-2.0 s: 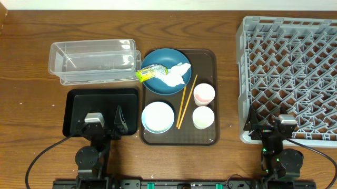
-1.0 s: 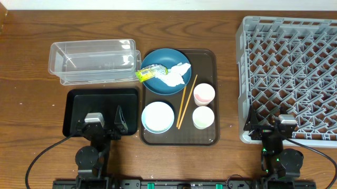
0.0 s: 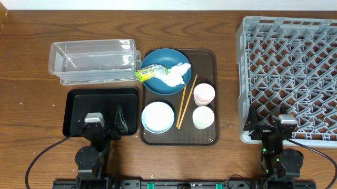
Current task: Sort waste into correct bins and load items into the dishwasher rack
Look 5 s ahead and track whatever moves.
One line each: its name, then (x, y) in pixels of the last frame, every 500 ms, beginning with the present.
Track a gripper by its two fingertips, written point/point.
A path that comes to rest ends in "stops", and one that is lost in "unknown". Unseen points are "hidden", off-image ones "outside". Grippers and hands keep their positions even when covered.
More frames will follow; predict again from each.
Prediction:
yellow-green snack wrapper: (151, 72) (151, 72) (151, 72) (151, 72) (151, 72) (151, 72) (151, 72) hidden (154, 82) hidden hidden
robot's left gripper: (92, 108)/(119, 107) (92, 108)/(119, 107) (92, 108)/(119, 107) (92, 109)/(119, 107) (90, 109)/(117, 105) (95, 113)/(122, 108) (121, 73)/(146, 77) (148, 66)/(167, 79) (150, 74)/(162, 83) (154, 67)/(154, 67) (111, 45)/(116, 47)
robot's right gripper: (251, 107)/(279, 108) (251, 107)/(279, 108) (251, 106)/(279, 108) (251, 106)/(280, 107) (257, 104)/(286, 107) (255, 99)/(284, 103) stops

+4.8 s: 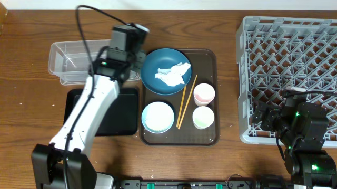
robot's left gripper: (132, 50)/(132, 50) (100, 48)/(116, 52) (120, 54)/(134, 56) (163, 67)/(178, 74) (172, 79)/(182, 84) (176, 82)/(177, 82) (172, 69)/(183, 74) (176, 79)/(177, 79) (157, 67)/(158, 67) (113, 50)/(119, 51) (109, 57)/(124, 58)

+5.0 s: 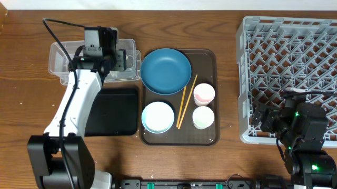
light blue bowl: (158, 117) (158, 117) (158, 117) (158, 117) (155, 117) (139, 108) (126, 106) (114, 102) (109, 100) stops
white rice: (158, 117) (158, 117) (158, 117) (158, 117) (155, 117) (139, 109) (122, 110) (110, 119) (107, 120) stops
robot's left gripper: (109, 57)/(124, 58) (128, 84)/(144, 84) (160, 104)/(175, 108) (170, 117)/(179, 119) (171, 121)/(171, 121) (155, 106)/(155, 106) (132, 102)/(133, 101) (113, 95)/(113, 95) (104, 93)/(103, 93) (103, 94)/(103, 94) (103, 91)/(103, 91)

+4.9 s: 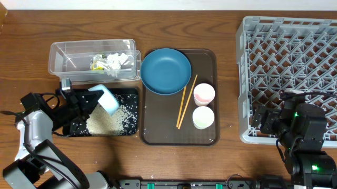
light blue bowl: (105, 100) (125, 106) (145, 112) (155, 113) stops
pale green cup: (203, 118) (203, 118) (203, 118) (203, 118) (203, 118) (203, 121) (201, 116) (198, 92) (204, 95) (209, 97) (211, 97)
robot's left gripper: (103, 92)/(103, 92) (109, 91)/(109, 91) (157, 112)/(158, 112) (169, 110)/(171, 110) (174, 109)/(184, 112) (189, 115)/(199, 120) (194, 122)/(194, 122) (182, 89)/(183, 89) (193, 94)/(193, 94) (199, 96)/(199, 96) (200, 96)/(200, 96)
robot's right gripper: (254, 105)/(282, 109) (254, 105)/(282, 109) (254, 105)/(282, 109) (254, 106)/(282, 110) (254, 106)/(282, 110) (254, 106)/(282, 110) (253, 107)/(281, 111) (233, 105)/(257, 102) (215, 109)/(223, 94) (211, 112)/(214, 97) (212, 106)/(214, 92)

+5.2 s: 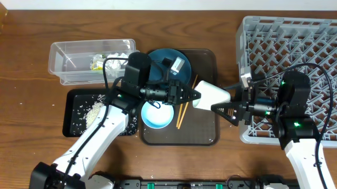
pale green cup: (211, 96) (210, 94) (217, 95) (286, 77) (323, 94) (335, 110) (330, 111) (330, 111) hidden hidden hidden
pink cup: hidden hidden (204, 94) (204, 94) (204, 94) (204, 94) (204, 94) (204, 94) (204, 96) (203, 98) (196, 90)
robot's left gripper: (200, 95)/(200, 95) (199, 95)/(201, 94) (172, 106)/(180, 105) (123, 100)/(133, 98) (118, 101)/(129, 99) (118, 102)/(129, 100) (119, 97)/(133, 94) (154, 88)/(167, 89) (183, 89)/(195, 92) (195, 96)/(197, 97) (180, 80)/(181, 80)
robot's right gripper: (211, 107)/(214, 92) (212, 105)/(214, 94) (217, 102)/(226, 98) (278, 82)/(295, 86) outside outside (333, 96)/outside (284, 80)/(307, 91) (259, 100)/(282, 105) (259, 102)/(281, 108) (248, 84)/(273, 89)

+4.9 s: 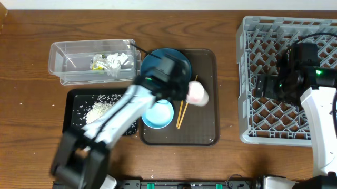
pink cup: (196, 93) (196, 79) (197, 70) (198, 71) (218, 68) (268, 65) (298, 63) hidden hidden hidden hidden
robot's left gripper: (186, 89)/(186, 89) (174, 64)/(174, 64) (188, 72)/(188, 72) (188, 72)/(188, 72) (186, 75)/(190, 73) (144, 93)/(155, 90) (125, 88)/(138, 86) (124, 90)/(137, 88) (124, 90)/(137, 88) (124, 90)/(137, 88) (119, 97)/(134, 94)
robot's right gripper: (254, 89)/(281, 95) (212, 86)/(223, 77) (201, 84)/(206, 69) (202, 82)/(204, 72) (202, 82)/(205, 73) (239, 79)/(251, 78) (334, 75)/outside outside outside outside (302, 54)/(322, 65)

